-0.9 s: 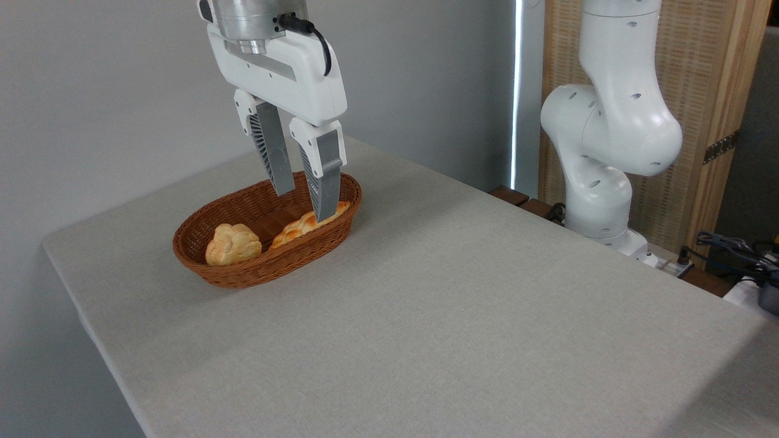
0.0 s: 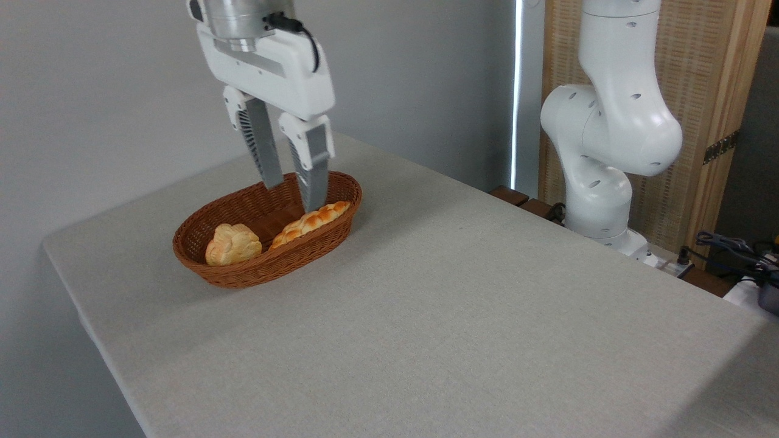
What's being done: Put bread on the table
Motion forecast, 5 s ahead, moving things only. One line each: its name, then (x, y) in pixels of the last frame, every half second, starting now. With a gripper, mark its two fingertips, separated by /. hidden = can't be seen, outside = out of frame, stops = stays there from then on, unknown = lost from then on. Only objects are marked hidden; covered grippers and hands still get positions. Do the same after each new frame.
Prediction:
round bread roll: (232, 247) (232, 247) (232, 247) (232, 247) (232, 247) (232, 247) (233, 238) (267, 266) (306, 317) (318, 354) (314, 349)
robot gripper: (274, 185)/(314, 211) (216, 197)/(252, 222) (215, 219)/(246, 243) (215, 231)/(245, 254) (217, 232)/(244, 253) (223, 237)/(238, 248) (226, 228)/(238, 236) (258, 252)/(271, 261) (293, 295)/(310, 307) (287, 290)/(324, 313) (277, 262)/(317, 285)

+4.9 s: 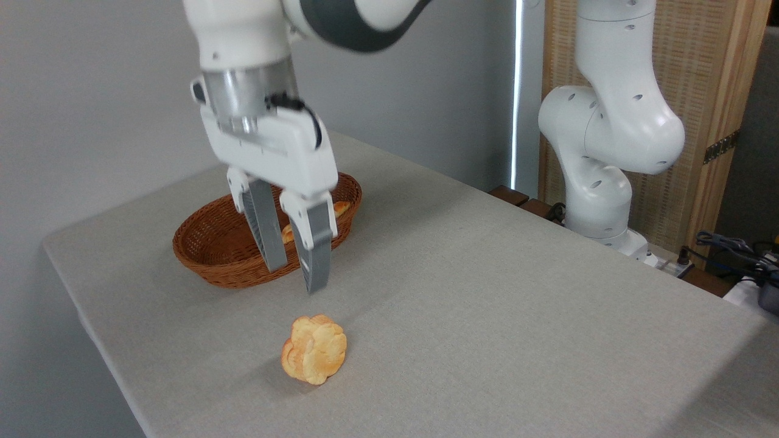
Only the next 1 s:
robot gripper: (276, 266)/(316, 290) (278, 242)/(319, 265) (280, 218)/(323, 241)

